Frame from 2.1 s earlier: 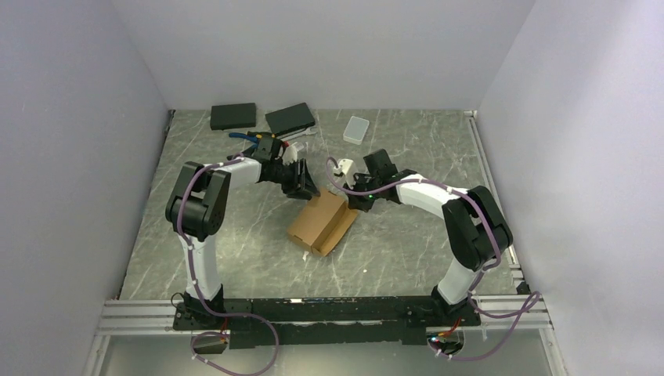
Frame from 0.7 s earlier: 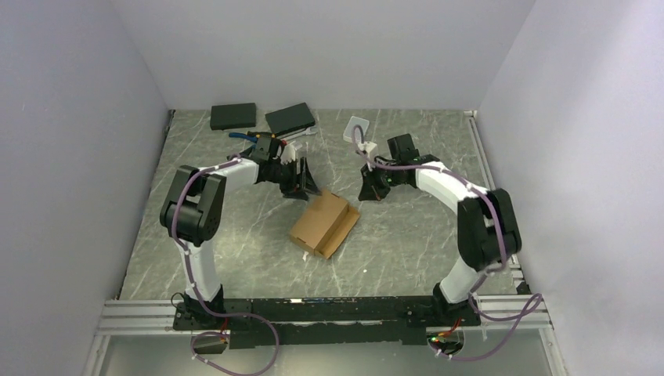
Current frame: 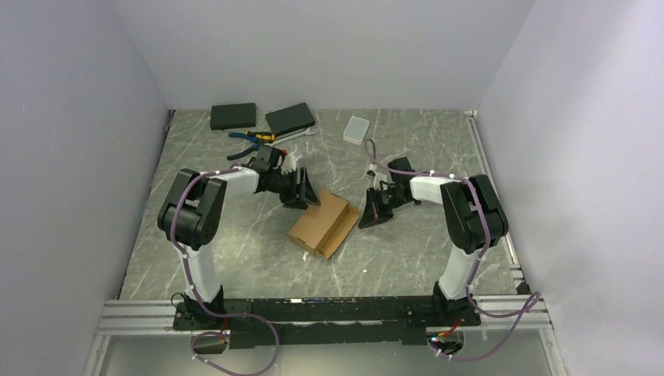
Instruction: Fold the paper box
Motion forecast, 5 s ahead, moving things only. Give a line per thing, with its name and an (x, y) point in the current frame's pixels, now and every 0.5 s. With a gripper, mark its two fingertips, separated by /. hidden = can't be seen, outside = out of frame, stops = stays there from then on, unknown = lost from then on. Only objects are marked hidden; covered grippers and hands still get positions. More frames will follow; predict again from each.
robot's left gripper: (308, 207)/(320, 203) (314, 208)/(323, 205) (317, 207)/(329, 202) (295, 188)/(312, 184) (296, 213)/(304, 210) (307, 220)/(310, 218) (318, 214)/(321, 213) (307, 217)/(313, 215) (311, 221)/(314, 220) (306, 222)/(314, 219) (307, 195)/(321, 190)
robot's right gripper: (359, 226)/(359, 226) (350, 220)/(350, 220) (355, 212)/(355, 212) (362, 225)/(362, 214) (343, 250)/(343, 250) (336, 251)/(336, 251) (329, 248)/(329, 248) (334, 253)/(334, 253) (321, 257)/(321, 257) (331, 259)/(331, 259) (371, 241)/(371, 241)

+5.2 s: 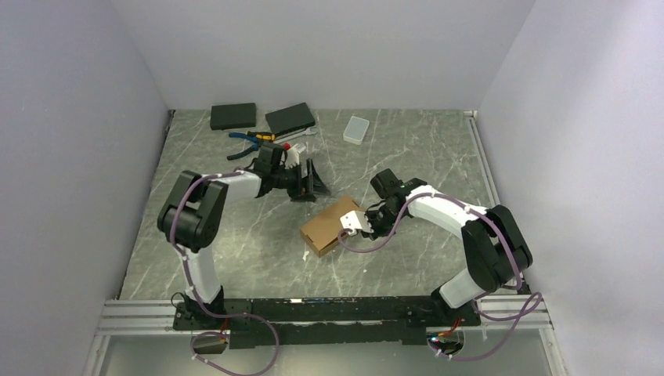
robot's left gripper: (316, 199)/(330, 193) (327, 205)/(336, 201) (323, 200)/(334, 195) (293, 185)/(312, 181) (282, 215)/(300, 208) (292, 226)/(306, 217) (300, 216)/(316, 210) (299, 213)/(316, 208) (299, 214)/(316, 210) (306, 201)/(322, 198) (311, 196)/(326, 193)
robot's right gripper: (371, 237)/(371, 237) (361, 216)/(361, 216) (365, 210)/(365, 210) (360, 200)/(368, 187) (352, 205)/(363, 201) (357, 203)/(361, 203) (361, 194)/(370, 190) (363, 237)/(354, 210) (354, 222)/(348, 209) (356, 216)/(353, 202) (368, 210)/(368, 210)

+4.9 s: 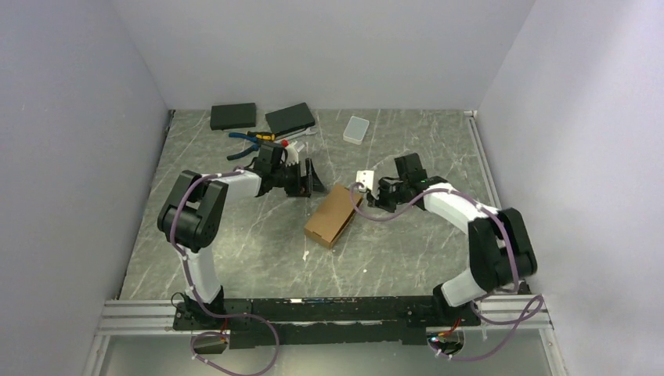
brown cardboard box: (334, 216) (331, 216) (330, 215) (331, 214) (331, 214) (333, 214) (337, 214) (339, 213) (339, 213) (336, 211) (319, 203)
robot's left gripper: (311, 194)/(327, 191) (320, 197)/(331, 195) (323, 197)/(334, 194) (308, 192)/(322, 187) (308, 205)/(323, 200) (318, 210)/(328, 207) (318, 209)/(332, 205) (309, 209)/(324, 201) (319, 216)/(331, 207) (327, 217)/(333, 212) (309, 203)/(317, 200)
robot's right gripper: (368, 205)/(368, 205) (361, 204)/(361, 204) (359, 201)/(359, 201) (362, 197)/(365, 192) (352, 201)/(360, 204) (348, 204)/(354, 207) (350, 202)/(353, 203) (354, 202)/(356, 203) (355, 203)/(356, 204) (354, 202)/(358, 205) (371, 182)/(378, 183)

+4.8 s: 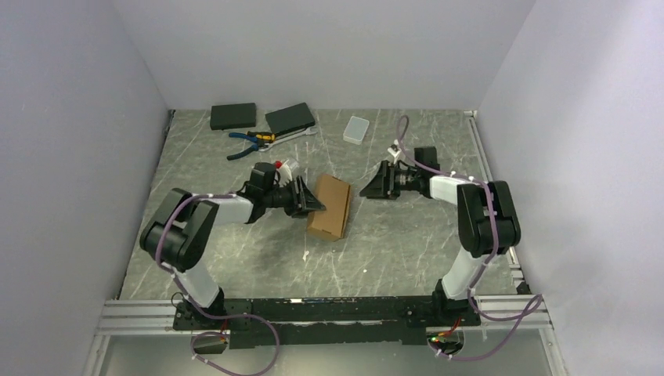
brown cardboard box: (330, 207) (301, 196) (307, 200) (307, 200) (307, 200) (307, 200) (314, 201) (326, 208) (331, 212) stops
robot's left gripper: (318, 212)/(325, 208) (292, 199)/(303, 198) (300, 203)/(311, 206) (297, 204)/(319, 212) (312, 207)/(331, 210) (291, 186)/(307, 186) (300, 199)/(309, 198) (334, 213)/(340, 212) (260, 161)/(280, 156) (240, 180)/(263, 176) (231, 186)/(256, 181)
robot's right gripper: (360, 193)/(367, 195) (379, 178)/(385, 179) (380, 177)/(387, 178) (380, 177)/(387, 178) (380, 176)/(387, 177) (381, 176)/(387, 177) (381, 176)/(387, 177) (381, 180)/(389, 180) (426, 166)/(449, 154) (442, 164)/(469, 159) (445, 163)/(473, 164)

